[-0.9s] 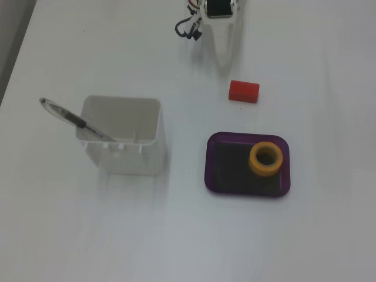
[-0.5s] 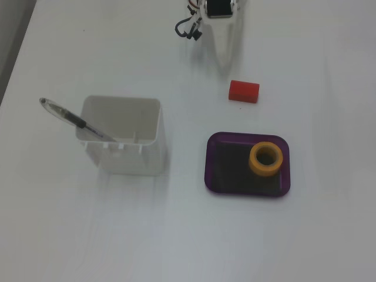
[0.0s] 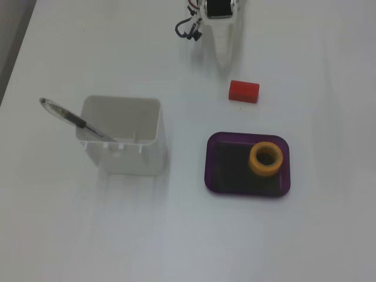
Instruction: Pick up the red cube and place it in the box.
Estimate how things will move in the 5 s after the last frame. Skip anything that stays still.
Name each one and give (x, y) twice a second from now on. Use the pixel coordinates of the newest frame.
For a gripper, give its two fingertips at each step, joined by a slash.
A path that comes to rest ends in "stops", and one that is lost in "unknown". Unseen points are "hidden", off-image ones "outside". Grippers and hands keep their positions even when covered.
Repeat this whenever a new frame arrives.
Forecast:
red cube: (244, 92) (244, 92) (244, 92) (244, 92) (249, 87) (251, 73) (249, 101) (241, 138) (233, 145) (232, 152) (231, 159)
gripper: (224, 59)/(223, 60) (225, 46)/(224, 48) (246, 62)/(242, 84) (248, 77)/(244, 100) (246, 78)/(245, 84) (259, 58)/(259, 60) (246, 102)/(246, 104) (236, 140)/(237, 142) (231, 143)/(231, 146) (231, 144)/(231, 151) (236, 84)/(237, 88)

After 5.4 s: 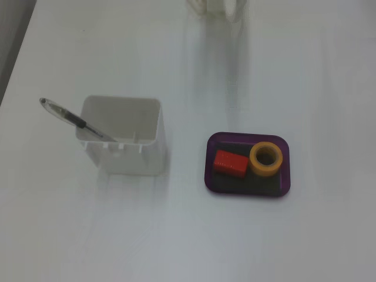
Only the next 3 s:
gripper: (229, 20)/(230, 17) (224, 58)/(224, 60) (211, 63)/(210, 68) (228, 58)/(227, 63) (227, 57)/(227, 57) stops

